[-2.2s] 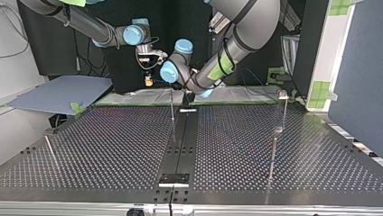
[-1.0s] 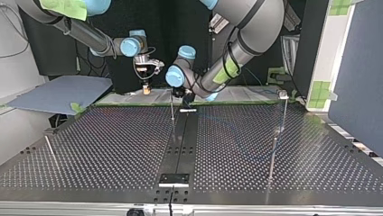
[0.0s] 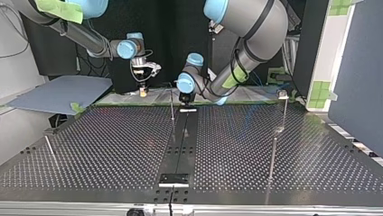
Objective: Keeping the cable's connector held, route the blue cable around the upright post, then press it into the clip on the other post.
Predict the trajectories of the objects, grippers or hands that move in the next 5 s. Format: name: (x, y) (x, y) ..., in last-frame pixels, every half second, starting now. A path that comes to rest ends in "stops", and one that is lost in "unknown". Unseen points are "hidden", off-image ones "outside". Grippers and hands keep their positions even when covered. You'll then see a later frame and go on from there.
blue cable: (219, 110) (209, 104) (207, 103) (206, 101) (205, 99) (205, 96) (205, 94) (205, 93) stops
robot's left gripper: (182, 103) (184, 106) (186, 111) (183, 109) (185, 102) (176, 93) (179, 88) (178, 90) (173, 92) stops
robot's right gripper: (144, 92) (141, 96) (136, 99) stops

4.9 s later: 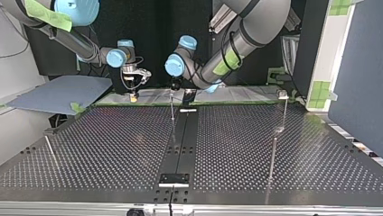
robot's left gripper: (172, 91) (171, 90) (175, 92) (182, 87) (190, 77) (199, 65) (203, 61) stops

